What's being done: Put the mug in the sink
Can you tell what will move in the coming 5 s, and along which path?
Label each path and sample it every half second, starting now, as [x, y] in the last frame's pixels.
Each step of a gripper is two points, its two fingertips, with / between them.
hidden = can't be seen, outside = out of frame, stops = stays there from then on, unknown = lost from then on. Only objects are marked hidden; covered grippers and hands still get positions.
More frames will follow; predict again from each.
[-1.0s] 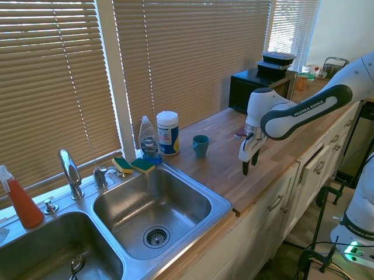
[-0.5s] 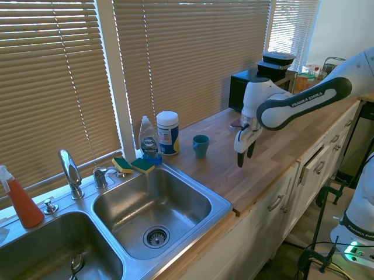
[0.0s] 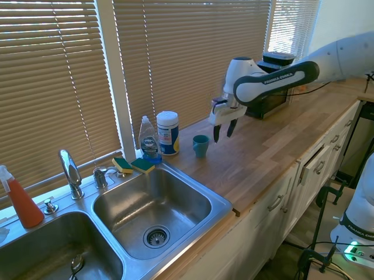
teal mug: [200, 146] [200, 146] [200, 146] [200, 146] [200, 147] [196, 148] [181, 150] [165, 154] [152, 173] [141, 202] [142, 212]
gripper: [228, 137]/[216, 142] [215, 136]/[201, 139] [213, 141]/[198, 143] [210, 146]/[196, 148] [207, 147]/[199, 149] [206, 148]/[203, 149] [195, 144]/[195, 144] [173, 151]/[173, 151] [157, 175]/[157, 175] [147, 204]/[147, 204] [148, 214]/[148, 214]

